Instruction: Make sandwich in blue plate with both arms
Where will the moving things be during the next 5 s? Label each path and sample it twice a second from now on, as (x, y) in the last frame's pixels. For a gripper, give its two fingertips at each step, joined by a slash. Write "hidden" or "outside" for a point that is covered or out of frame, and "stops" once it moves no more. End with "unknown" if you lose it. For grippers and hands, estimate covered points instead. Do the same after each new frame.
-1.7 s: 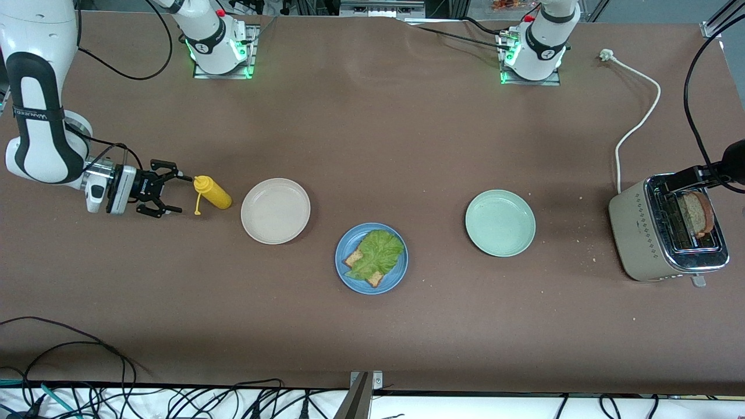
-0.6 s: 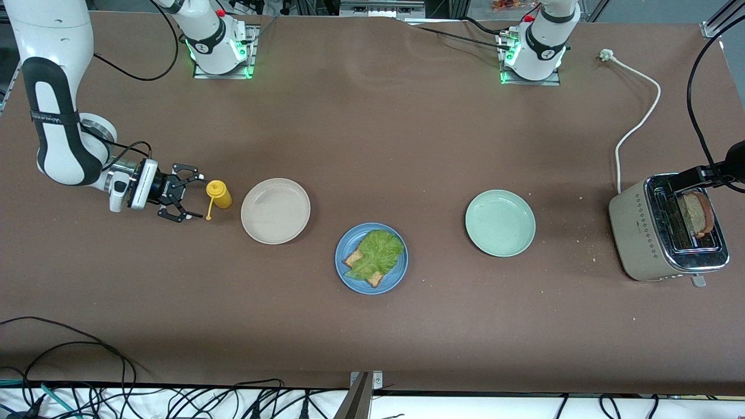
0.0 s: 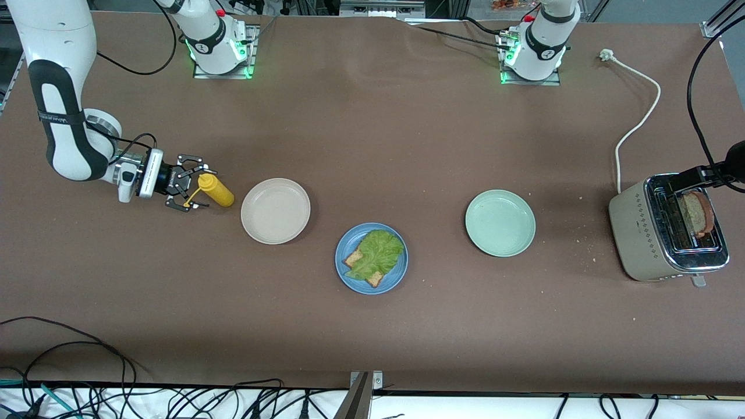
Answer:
yellow mustard bottle: (215, 190) (214, 194) (212, 199) (200, 216) (225, 235) (242, 238) (267, 236) (272, 235) (254, 234) (217, 244) (189, 234)
robot's left gripper: (666, 190)/(710, 183) (666, 190)/(710, 183) (667, 190)/(711, 182) (682, 189)/(726, 181) (698, 188)/(742, 177) (721, 185)/outside (743, 180)/outside outside outside (740, 188)/outside (713, 207)/outside
robot's right gripper: (209, 204)/(217, 174) (220, 198)/(225, 175) (221, 197)/(222, 191) (208, 217)/(209, 211) (216, 236)/(219, 230) (248, 245)/(252, 239) (275, 244)/(276, 238) (290, 241)/(290, 236) (279, 242)/(282, 237) (215, 244)/(221, 239) (188, 237)/(195, 233)

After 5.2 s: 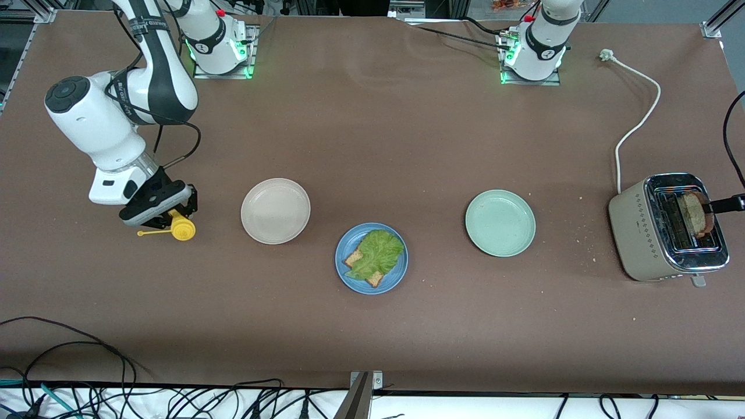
yellow mustard bottle: (182, 227) (188, 217) (182, 213) (197, 211) (201, 205) (205, 200) (211, 199) (219, 199) stops
toasted bread slice: (695, 214) (695, 214) (695, 214) (709, 214) (714, 190) (680, 179) (599, 196) (509, 220) (435, 247) (385, 250) (376, 254)
robot's left gripper: (706, 208)/(741, 202) (692, 209)/(720, 204) (697, 208)/(703, 207) (721, 205)/(725, 205) outside (704, 162)/(707, 161) (620, 177)/(623, 175) (515, 206)/(517, 204) (439, 233)/(441, 230) (388, 233)/(390, 231) (378, 242)/(379, 241)
robot's right gripper: (183, 231)/(190, 227) (188, 219)/(193, 216) (182, 214)/(186, 210) (204, 212)/(207, 208) (208, 210)/(210, 205) (210, 203)/(211, 198) (216, 197)/(217, 191) (224, 203)/(225, 195) (207, 216)/(212, 189) (172, 211)/(179, 179) (149, 198)/(161, 173)

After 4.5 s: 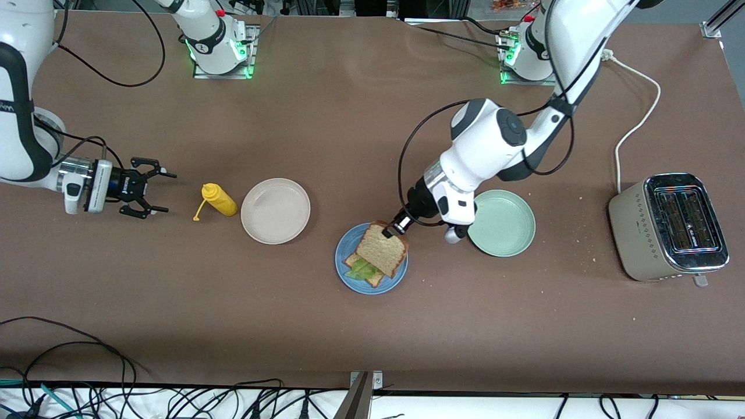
toasted bread slice: (381, 250) (376, 255) (371, 259) (367, 263) (366, 262) (367, 260) (369, 258) stops
robot's left gripper: (384, 234)/(386, 232) (378, 244)/(380, 242) (369, 248)/(371, 247) (367, 248)/(368, 246) (367, 248)/(368, 246) (369, 242)/(371, 240) (378, 236)/(379, 234) (383, 238)/(386, 234) (381, 241)/(397, 222) (406, 236)/(428, 214) (486, 235)/(513, 211)
robot's right gripper: (169, 209)/(177, 178) (147, 197)/(160, 174) (120, 191)/(147, 180) (102, 181)/(142, 180) (63, 139)/(112, 141) (70, 130)/(119, 133) (71, 135)/(119, 142) (62, 144)/(114, 148) (62, 144)/(114, 148) (64, 142)/(115, 147) (62, 133)/(111, 139)

